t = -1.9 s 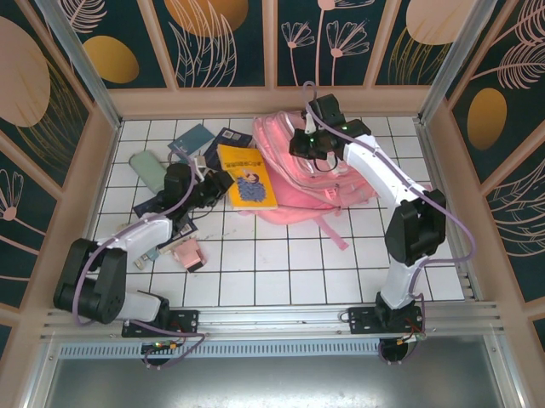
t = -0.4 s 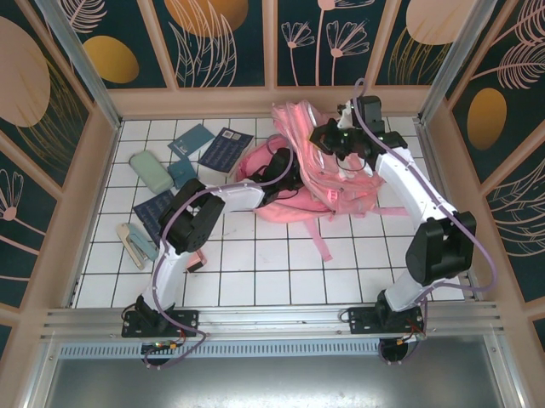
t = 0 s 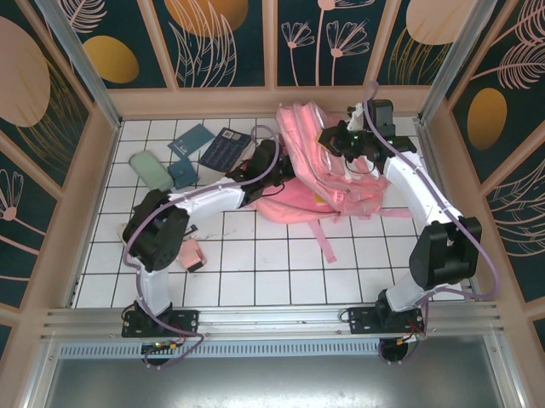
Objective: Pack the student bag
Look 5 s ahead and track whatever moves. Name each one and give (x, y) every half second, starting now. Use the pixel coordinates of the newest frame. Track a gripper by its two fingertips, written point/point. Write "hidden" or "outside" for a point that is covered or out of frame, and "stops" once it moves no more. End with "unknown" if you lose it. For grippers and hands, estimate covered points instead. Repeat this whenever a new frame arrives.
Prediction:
pink backpack: (317, 167) (329, 175) stops
navy blue book: (226, 150) (226, 150) (226, 150) (226, 155) (227, 163) (229, 178) (231, 193) (232, 196) (231, 196) (228, 196) (231, 192)
robot's left gripper: (294, 167)/(309, 158) (241, 170)/(256, 160) (228, 158)/(237, 153) (217, 161)/(223, 157) (221, 187)/(225, 183) (230, 206)/(237, 197) (212, 199)/(222, 190) (213, 203)/(224, 195) (203, 201)/(215, 193) (208, 205)/(217, 199) (221, 203)/(226, 196)
robot's right gripper: (318, 140)/(318, 140) (319, 158)/(320, 159) (305, 167)/(316, 171) (281, 169)/(299, 173) (264, 172)/(281, 175) (247, 184)/(260, 187) (243, 186)/(255, 187) (240, 190)/(252, 190) (240, 192)/(250, 192) (237, 192)/(246, 192) (235, 192)/(244, 192)

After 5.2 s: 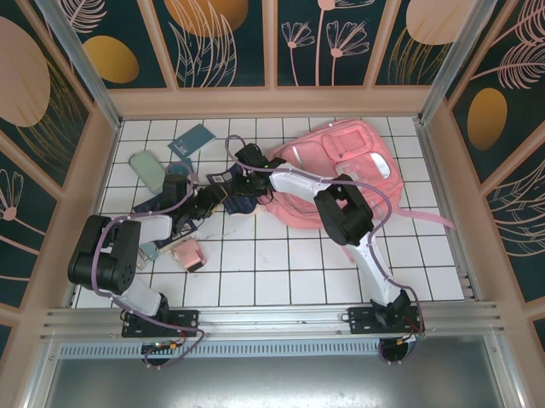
pink backpack: (332, 174) (333, 174) (334, 174) (334, 173) (334, 173) (334, 173) (334, 174) (333, 174) (331, 172) (320, 164) (313, 160)
navy blue book: (232, 190) (234, 197) (232, 198) (227, 198) (228, 196) (227, 194) (227, 181) (229, 175) (232, 171) (251, 167) (286, 167)
robot's left gripper: (221, 201)/(226, 194) (204, 204)/(213, 196) (202, 207)/(212, 200) (208, 212)/(216, 205) (220, 199)/(224, 194) (219, 202)/(220, 201) (219, 187)/(220, 186) (220, 183)/(221, 182) (221, 178)/(222, 178) (242, 174)/(243, 173) (287, 170)/(288, 169)
robot's right gripper: (236, 192)/(245, 192) (235, 190)/(251, 190) (239, 193)/(254, 192) (232, 194)/(245, 194) (233, 193)/(246, 194) (235, 192)/(250, 192) (280, 171)/(297, 169) (296, 184)/(301, 183) (299, 169)/(300, 169) (303, 133)/(304, 133) (308, 129)/(309, 129)

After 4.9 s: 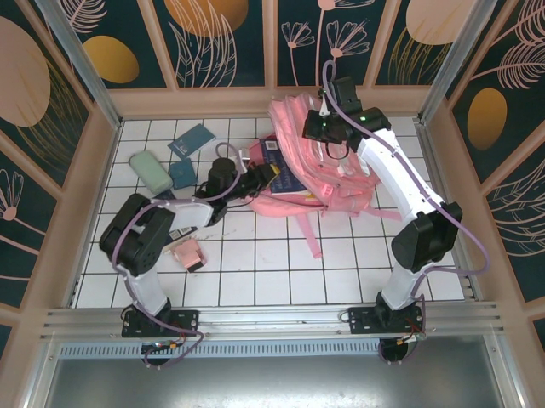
pink backpack: (313, 160) (310, 160) (311, 161) (321, 168) (325, 171) stops
navy blue book: (286, 167) hidden (321, 176) hidden hidden hidden hidden hidden hidden hidden hidden
teal notebook: (192, 142) (192, 142) (192, 142) (192, 142) (192, 142) (192, 142) (194, 145) (228, 182) (228, 188) stops
small teal wallet: (182, 173) (182, 173) (182, 173) (182, 173) (182, 173) (182, 173) (182, 176) (209, 215) (212, 222) stops
robot's left gripper: (277, 172)/(277, 171) (313, 178)/(314, 177) (304, 179)/(320, 170) (251, 175)/(269, 165) (205, 163)/(225, 150) (191, 143)/(207, 130) (196, 144)/(208, 131) (227, 179)/(236, 162) (225, 182)/(236, 164) (202, 184)/(217, 168) (207, 203)/(217, 191)
robot's right gripper: (308, 128)/(309, 129) (308, 130)/(308, 130) (314, 131)/(314, 131) (311, 147)/(312, 147) (288, 160)/(305, 163) (261, 168)/(289, 170) (259, 168)/(288, 171) (257, 172)/(282, 174) (248, 186)/(264, 188) (238, 190)/(253, 191) (230, 178)/(246, 177)

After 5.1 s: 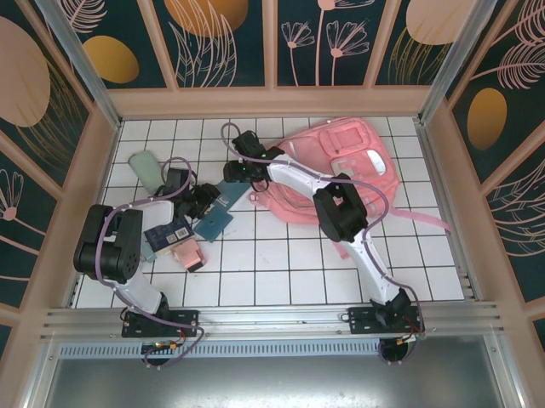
teal notebook: (229, 191) (232, 190) (232, 190) (232, 189) (221, 192) (218, 192) (216, 191) (219, 191) (235, 176) (245, 159) (241, 148)
robot's left gripper: (209, 205)/(217, 195) (212, 203)/(217, 197) (211, 203)/(216, 197) (207, 198)/(212, 194) (198, 195)/(203, 190) (195, 195)/(201, 190) (195, 195)/(200, 190) (202, 195)/(207, 190) (202, 189)/(213, 178) (217, 163)/(224, 149) (223, 157)/(226, 144)
robot's right gripper: (230, 176)/(245, 175) (233, 170)/(249, 168) (232, 176)/(250, 173) (235, 181)/(248, 180) (234, 186)/(243, 189) (232, 185)/(240, 188) (232, 183)/(238, 186) (220, 186)/(226, 187) (239, 181)/(242, 182) (255, 149)/(257, 151) (249, 145)/(250, 147)

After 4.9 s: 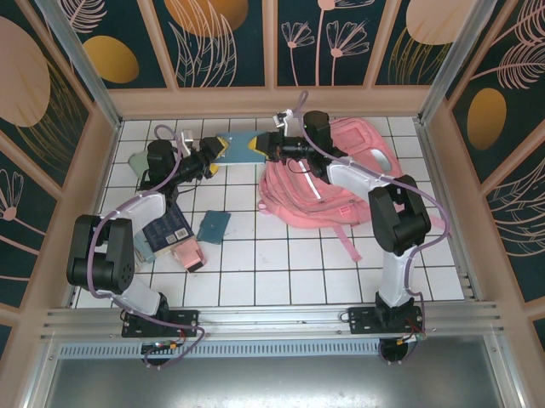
pink backpack: (331, 173) (331, 173) (331, 173) (332, 173) (328, 172) (324, 166) (323, 163) (321, 164) (320, 164) (318, 164) (317, 168)
teal notebook: (241, 148) (241, 148) (239, 157) (238, 159) (237, 163) (255, 167) (286, 149) hidden hidden hidden hidden
robot's left gripper: (222, 158)/(226, 144) (224, 147)/(224, 145) (224, 154)/(224, 152) (223, 156)/(223, 154) (221, 161)/(222, 159) (239, 164)/(240, 163) (274, 146)/(275, 144) (300, 133)/(301, 131) (317, 141)/(321, 136) (304, 144)/(318, 132) (260, 150)/(275, 137)
robot's right gripper: (249, 145)/(250, 147) (249, 146)/(250, 148) (274, 151)/(284, 156) (285, 181)/(298, 179) (294, 171)/(295, 171) (313, 129)/(314, 129) (325, 124)/(326, 124) (319, 127)/(320, 127) (316, 127)/(316, 127) (321, 127)/(322, 127) (317, 134)/(317, 134)

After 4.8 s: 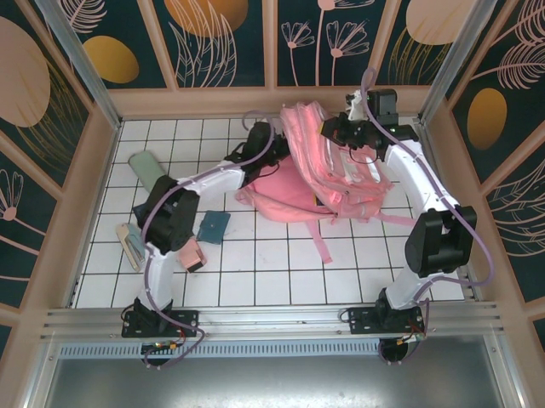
small teal wallet: (214, 227) (214, 227) (214, 227) (214, 227) (230, 224) (241, 223) stops
navy blue book: (163, 224) (163, 224) (163, 224) (167, 221) (189, 212) (202, 208) (202, 208) (203, 208) (194, 202) (207, 199) (243, 147)
robot's left gripper: (283, 148)/(298, 135) (222, 159)/(239, 144) (168, 189)/(182, 174) (161, 222)/(168, 214) (195, 207)/(200, 199) (187, 202)/(194, 193) (181, 222)/(187, 217) (184, 220)/(188, 216) (188, 219)/(191, 215) (184, 210)/(195, 198) (201, 175)/(208, 160)
robot's right gripper: (321, 130)/(321, 130) (302, 144)/(306, 145) (274, 152)/(287, 155) (239, 173)/(252, 174) (237, 173)/(250, 174) (221, 190)/(233, 190) (218, 201)/(229, 201) (213, 201)/(223, 202) (193, 202)/(199, 203) (212, 196)/(214, 196) (246, 149)/(247, 150)

